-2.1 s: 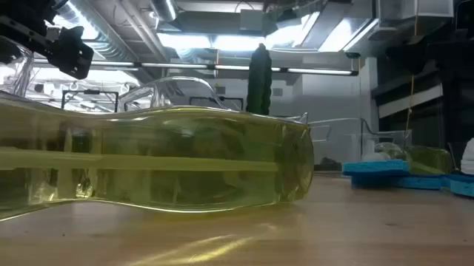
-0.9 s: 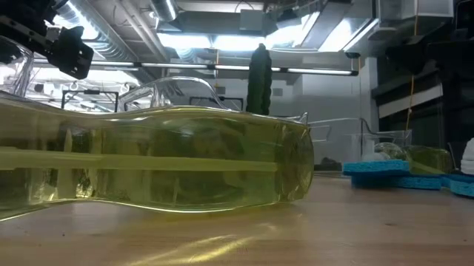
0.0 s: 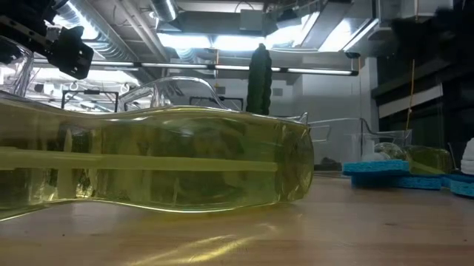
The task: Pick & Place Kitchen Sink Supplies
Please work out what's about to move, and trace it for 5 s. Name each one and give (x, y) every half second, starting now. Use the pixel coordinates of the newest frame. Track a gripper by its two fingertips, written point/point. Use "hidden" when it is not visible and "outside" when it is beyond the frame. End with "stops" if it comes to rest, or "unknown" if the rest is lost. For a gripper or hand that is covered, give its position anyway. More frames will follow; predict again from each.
blue sponge: (376, 168) (376, 168) (376, 168) (376, 168) (376, 169) (370, 152) (357, 106) (343, 59) (323, 32) (324, 58) (340, 107)
blue sponge: (396, 181) (396, 181) (396, 181) (396, 181) (396, 181) (398, 182) (404, 182) (410, 182) stops
robot's right gripper: (447, 11)/(397, 24) (402, 33)/(374, 51) (406, 78)/(370, 87) (404, 135)/(364, 124) (405, 181)/(359, 158) (394, 194)/(360, 174) (375, 174)/(371, 172) (358, 89)/(355, 89) (314, 24)/(313, 25) (321, 58)/(321, 59) (339, 105)/(340, 105)

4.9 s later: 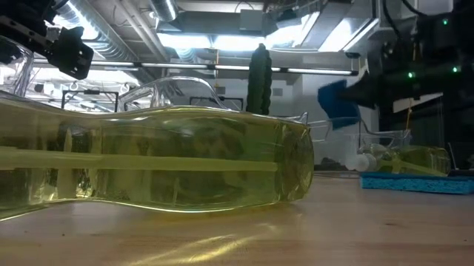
blue sponge: (339, 105) (343, 114) (344, 119) (333, 167) (335, 168) stops
blue sponge: (413, 183) (413, 183) (413, 183) (413, 183) (413, 183) (413, 183) (413, 183) (413, 183) (413, 183) (410, 182) (394, 174)
robot's right gripper: (336, 99)/(337, 100) (339, 107)/(341, 108) (338, 110)/(341, 113) (337, 108)/(343, 114) (336, 109)/(342, 115) (327, 103)/(329, 106) (342, 82)/(333, 86) (352, 118)/(340, 118) (375, 161)/(357, 158) (383, 205)/(366, 196) (362, 192)/(361, 192)

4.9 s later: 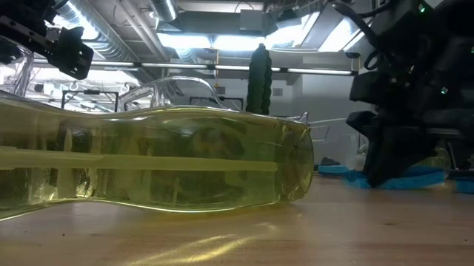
blue sponge: (396, 178) (386, 157) (373, 86) (345, 44) (349, 64) (359, 85) (336, 140) (332, 156) (333, 161) stops
robot's right gripper: (365, 198)/(363, 197) (358, 147)/(358, 147) (358, 50)/(357, 50) (329, 16)/(329, 16) (336, 53)/(336, 53) (345, 78)/(346, 78) (341, 82)/(347, 81) (335, 93)/(346, 90) (326, 82)/(332, 86) (339, 90)/(335, 106) (379, 84)/(357, 103)

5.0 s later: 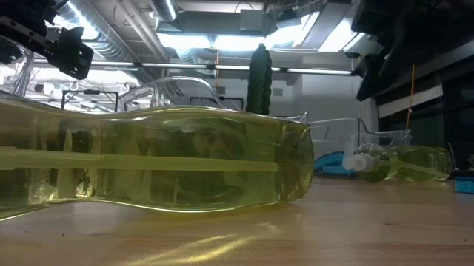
robot's left gripper: (79, 31)/outside (79, 31)/outside (79, 31)/outside (79, 31)/outside (79, 33)/outside (103, 30)/(63, 6) (126, 75)/(126, 66) (133, 84)/(127, 74) (136, 106)/(132, 94) (136, 109)/(133, 98) (136, 108)/(133, 97)
robot's right gripper: (379, 84)/(357, 103) (382, 93)/(364, 111) (372, 123)/(366, 137) (370, 138)/(367, 150) (376, 137)/(371, 151) (373, 135)/(369, 150) (374, 136)/(369, 150) (411, 140)/(400, 159) (415, 143)/(412, 162) (470, 144)/(473, 166) outside

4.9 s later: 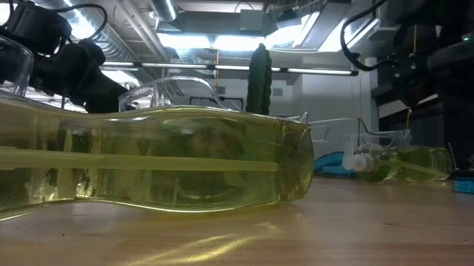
blue sponge: (467, 185) (466, 184) (465, 183) (461, 182) (445, 158) (355, 80) (332, 71) (339, 91) (338, 114) (335, 136) (333, 154)
robot's right gripper: outside outside outside outside (426, 173)/(427, 173) (325, 73)/(326, 73) (314, 62)/(316, 62) (326, 83)/(329, 81) (340, 104)/(347, 98) (324, 116)/(340, 104) (299, 120)/(311, 110)

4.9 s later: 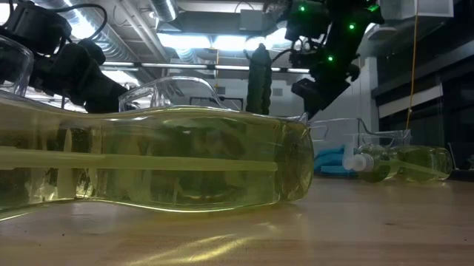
robot's right gripper: (304, 121)/(318, 111) (291, 112)/(289, 106) (295, 110)/(285, 104) (332, 125)/(314, 120) (368, 158)/(341, 149) (364, 176)/(340, 165) (340, 167)/(339, 166) (330, 152)/(330, 152) (328, 147)/(318, 145) (356, 155)/(330, 152) (361, 156)/(333, 152)

